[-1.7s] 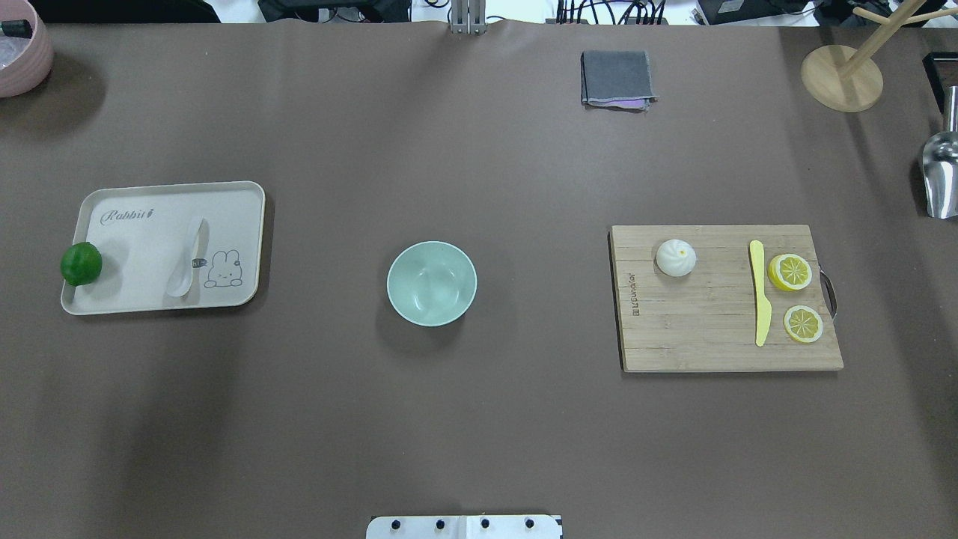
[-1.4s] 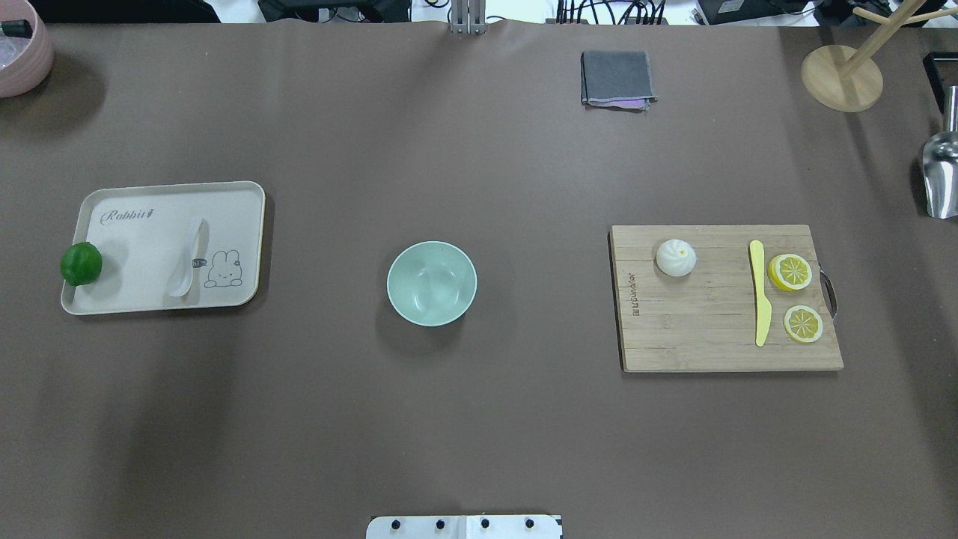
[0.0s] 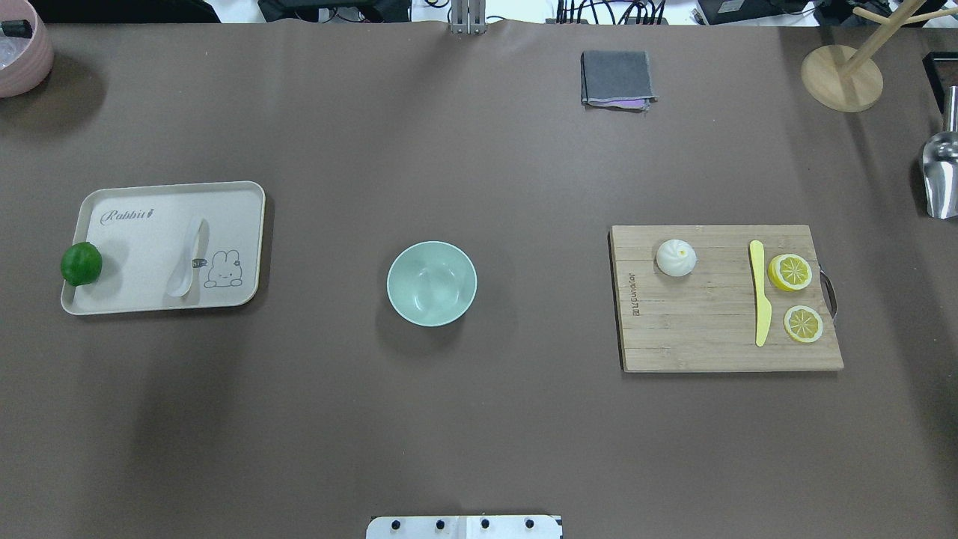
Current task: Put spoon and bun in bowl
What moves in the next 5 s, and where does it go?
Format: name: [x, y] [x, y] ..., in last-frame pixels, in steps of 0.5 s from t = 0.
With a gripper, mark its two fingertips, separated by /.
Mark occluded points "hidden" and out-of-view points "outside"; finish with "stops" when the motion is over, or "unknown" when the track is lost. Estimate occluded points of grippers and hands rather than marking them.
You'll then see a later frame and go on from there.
white ceramic spoon: [186, 260] [186, 260] [186, 260] [186, 260] [186, 260] [207, 256] [312, 245] [384, 262] [425, 274] stops
robot's left gripper: outside [4, 187]/[58, 192] [134, 220]/[182, 227] [165, 239]/[205, 246] [178, 248]/[204, 253] [214, 241]/[217, 242] [321, 227]/[324, 227] [401, 249]/[405, 249] [424, 251]/[427, 250] [419, 254]/[447, 251] [403, 250]/[458, 245]
robot's right gripper: outside outside [909, 224]/[957, 218] [885, 226]/[933, 219] [881, 228]/[929, 221] [855, 223]/[903, 218] [770, 229]/[822, 226] [709, 248]/[761, 243] [678, 255]/[725, 249] [667, 260]/[710, 254] [680, 260]/[687, 259]

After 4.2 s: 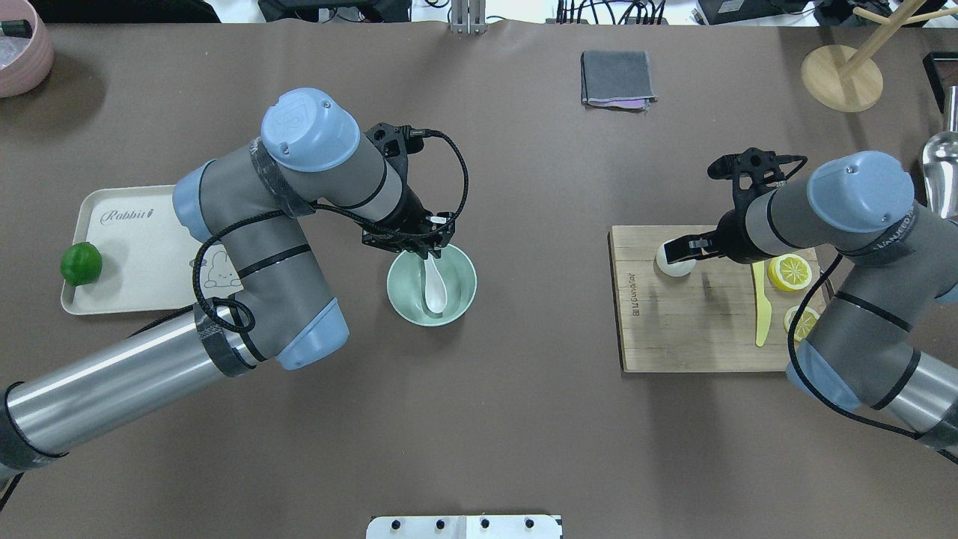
white round bun: [677, 258] [677, 258] [673, 256] [588, 250] [484, 275] [436, 299] stops
robot's left gripper: [428, 253]/[435, 252] [411, 253]/[453, 249] [403, 247]/[457, 241] [344, 233]/[398, 229] [232, 203]/[282, 208] [201, 189]/[251, 196] [149, 160]/[203, 165] [14, 113]/[69, 130] outside outside outside
robot's right gripper: [671, 256]/[717, 250] [671, 261]/[702, 257] [678, 260]/[684, 259] [611, 241]/[616, 241] [475, 274]/[480, 274] [432, 280]/[441, 282] [503, 250]/[557, 261] [761, 194]/[818, 190] outside outside outside

